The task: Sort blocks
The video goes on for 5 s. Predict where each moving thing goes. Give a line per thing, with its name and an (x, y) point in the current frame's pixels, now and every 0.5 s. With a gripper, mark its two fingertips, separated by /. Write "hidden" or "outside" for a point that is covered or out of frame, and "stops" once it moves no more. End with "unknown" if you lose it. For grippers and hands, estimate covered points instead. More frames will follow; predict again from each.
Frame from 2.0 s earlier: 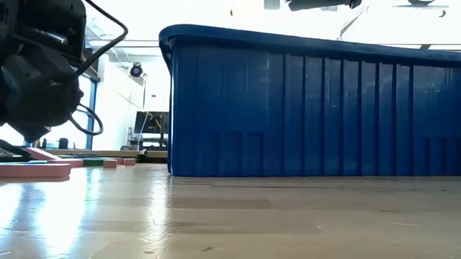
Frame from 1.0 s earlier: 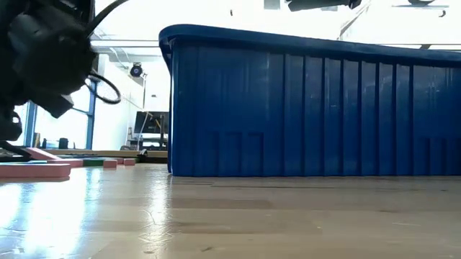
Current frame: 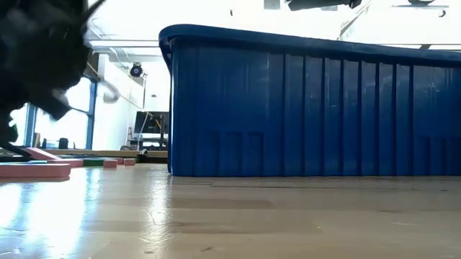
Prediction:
purple block: hidden hidden hidden hidden hidden (10, 160) (10, 160) (10, 160) (9, 159) (86, 61) (200, 13)
black robot gripper: outside outside outside outside outside (53, 161)/(50, 160) (43, 155)/(40, 153) (36, 166)/(23, 162) (30, 167)/(19, 163) (101, 66)/(91, 62) (208, 17)/(198, 16)

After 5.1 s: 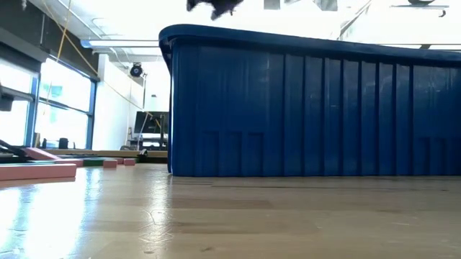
black robot gripper: (230, 11)/(220, 10) (252, 49)/(242, 46) (248, 61)/(238, 58) (230, 94)/(222, 91) (230, 142)/(218, 140) (229, 114)/(215, 111) (210, 25)/(198, 28) (133, 28)/(122, 35) (117, 75)/(107, 77) (101, 122)/(92, 120) (92, 151)/(84, 146)

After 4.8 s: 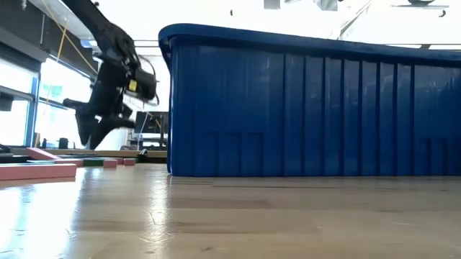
purple block: hidden hidden hidden hidden hidden hidden hidden hidden (91, 159) (144, 88) (196, 17)
black robot gripper: (91, 150)/(84, 145) (93, 152)/(86, 148) (94, 154)/(88, 151) (95, 155)/(91, 153) (99, 159)/(90, 154) (95, 159)/(86, 154) (92, 160)/(86, 155) (93, 161)/(87, 158) (93, 163)/(88, 160) (147, 89)/(141, 88) (200, 16)/(193, 15)

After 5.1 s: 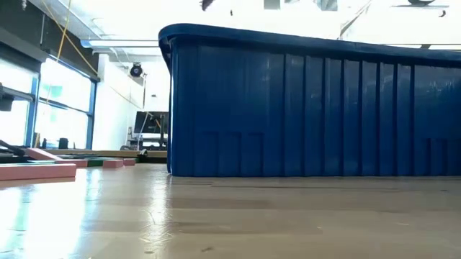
black robot gripper: (211, 1)/(204, 1) (238, 48)/(230, 46) (248, 80)/(240, 77) (245, 122)/(237, 119) (247, 144)/(237, 141) (249, 142)/(235, 139) (249, 113)/(236, 110) (246, 59)/(237, 60) outside outside (132, 30)/(120, 34)

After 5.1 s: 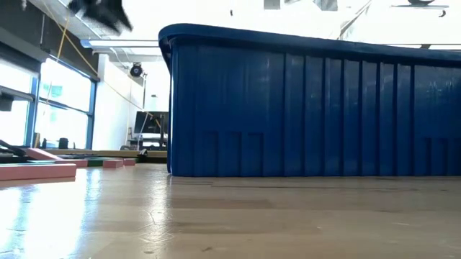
black robot gripper: (132, 30)/(120, 34) (113, 86)/(107, 85) (94, 142)/(94, 137) (85, 153)/(85, 148) (84, 157)/(84, 152) (85, 158)/(85, 154) (86, 157)/(85, 154) (86, 156)/(84, 153) (84, 154)/(81, 151) (77, 158)/(76, 155) (92, 150)/(90, 147)

